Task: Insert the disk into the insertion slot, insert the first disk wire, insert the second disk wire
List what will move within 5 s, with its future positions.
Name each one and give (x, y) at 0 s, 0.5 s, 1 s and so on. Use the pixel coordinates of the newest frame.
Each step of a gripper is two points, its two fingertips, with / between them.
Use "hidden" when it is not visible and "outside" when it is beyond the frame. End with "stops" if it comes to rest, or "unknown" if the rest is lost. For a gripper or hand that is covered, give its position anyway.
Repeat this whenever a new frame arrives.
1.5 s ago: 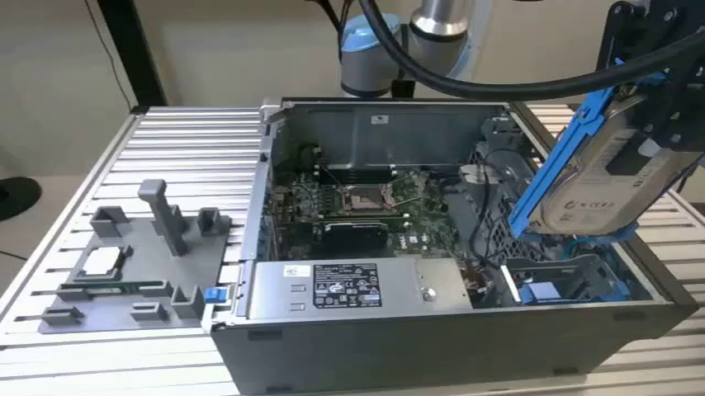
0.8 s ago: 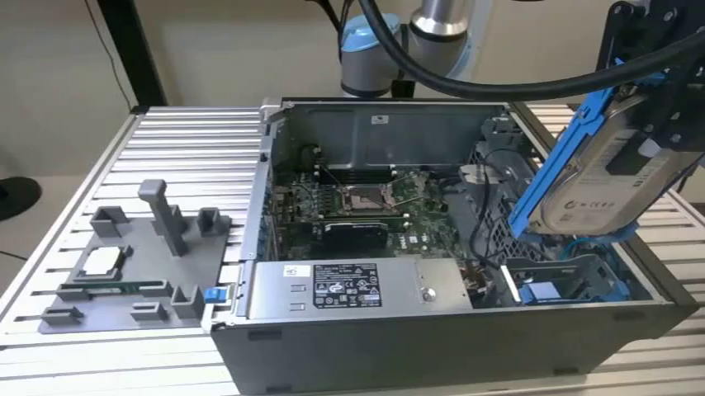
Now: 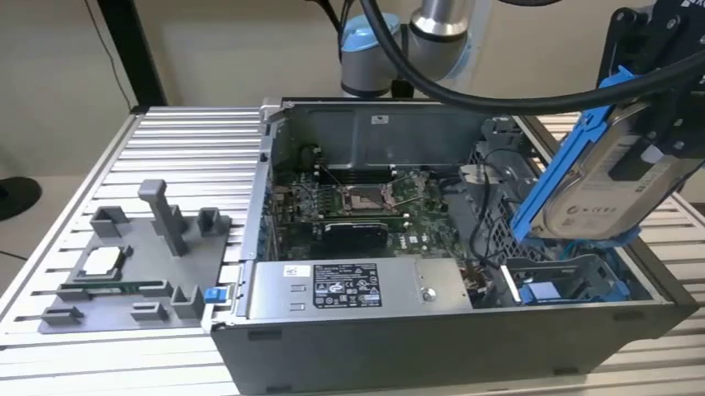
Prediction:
hard disk in blue caddy: (617, 166) (613, 172) (610, 179) (608, 183) (608, 183) (607, 184) (606, 187) (603, 194) (599, 203) (595, 209) (593, 214)
gripper: (613, 166)/(613, 166) (611, 173)/(611, 173) (609, 180)/(609, 180) (607, 184)/(607, 184) (607, 184)/(607, 184) (607, 184)/(607, 184) (606, 188)/(606, 188) (603, 196)/(603, 196) (598, 204)/(598, 204) (598, 210)/(598, 210) (598, 215)/(598, 215)

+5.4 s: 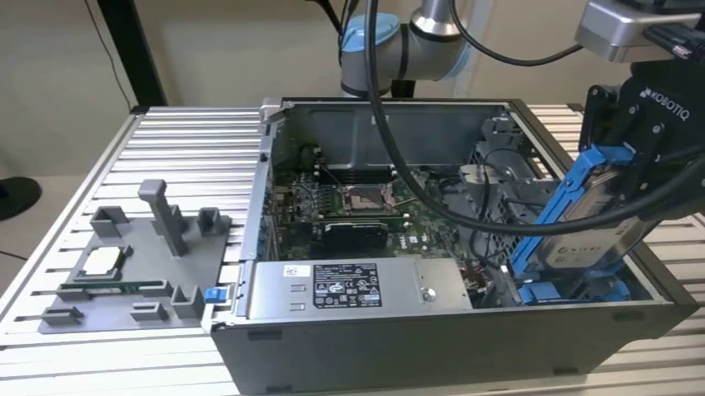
hard disk in blue caddy: (592, 216) (589, 219) (587, 222) (584, 224) (581, 229) (577, 234) (573, 240) (569, 245) (551, 281) (544, 295) (544, 295)
gripper: (596, 215)/(596, 215) (594, 218)/(594, 218) (591, 220)/(591, 220) (589, 222)/(589, 222) (585, 227)/(585, 227) (580, 233)/(580, 233) (576, 239)/(576, 239) (574, 241)/(574, 241) (557, 202)/(608, 269) (560, 198)/(612, 265) (565, 189)/(619, 257)

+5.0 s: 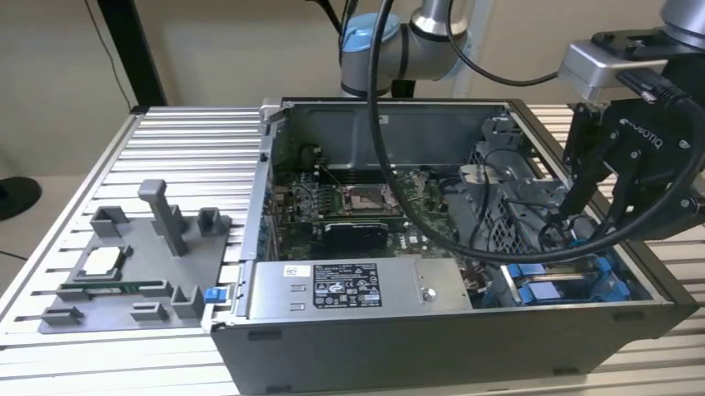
gripper: (565, 189)/(619, 257) (564, 185)/(618, 251) (560, 178)/(612, 241) (556, 180)/(606, 242) (549, 176)/(596, 238) (545, 176)/(589, 238) (542, 175)/(586, 237) (542, 175)/(586, 237) (542, 175)/(587, 237) (542, 174)/(588, 236) (558, 211)/(558, 211)

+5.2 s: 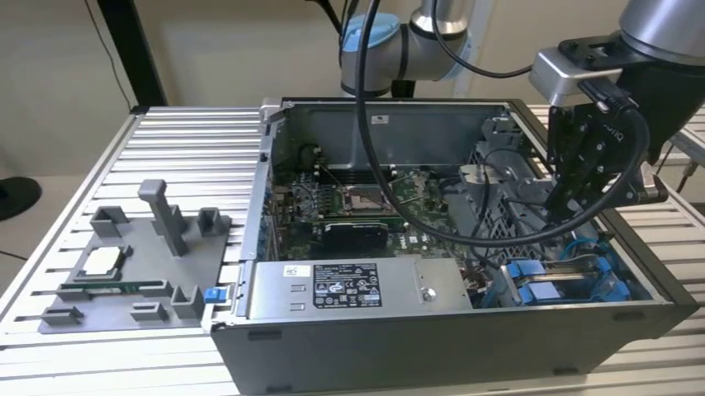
gripper: (558, 211)/(558, 211) (558, 211)/(558, 211) (558, 211)/(558, 211) (558, 211)/(558, 211) (560, 215)/(560, 215) (564, 221)/(564, 221) (570, 229)/(570, 229) (580, 237)/(580, 237) (586, 242)/(586, 242) stops

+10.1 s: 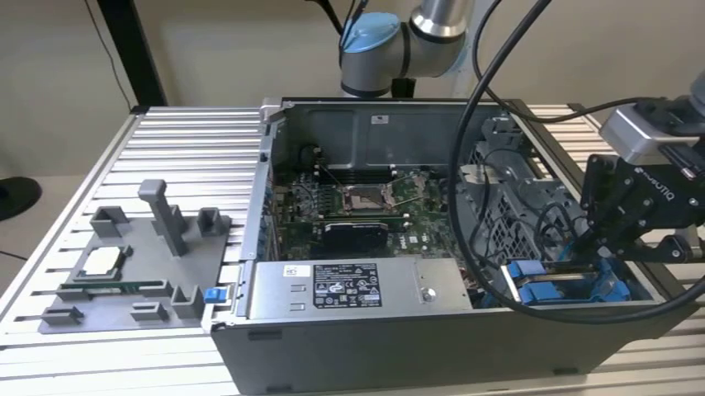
gripper: (585, 254)/(585, 254) (584, 254)/(584, 254) (583, 254)/(583, 254) (582, 255)/(582, 255) (581, 257)/(581, 257) (579, 260)/(579, 260) (566, 220)/(612, 286) (570, 212)/(618, 279) (572, 209)/(621, 276) stops

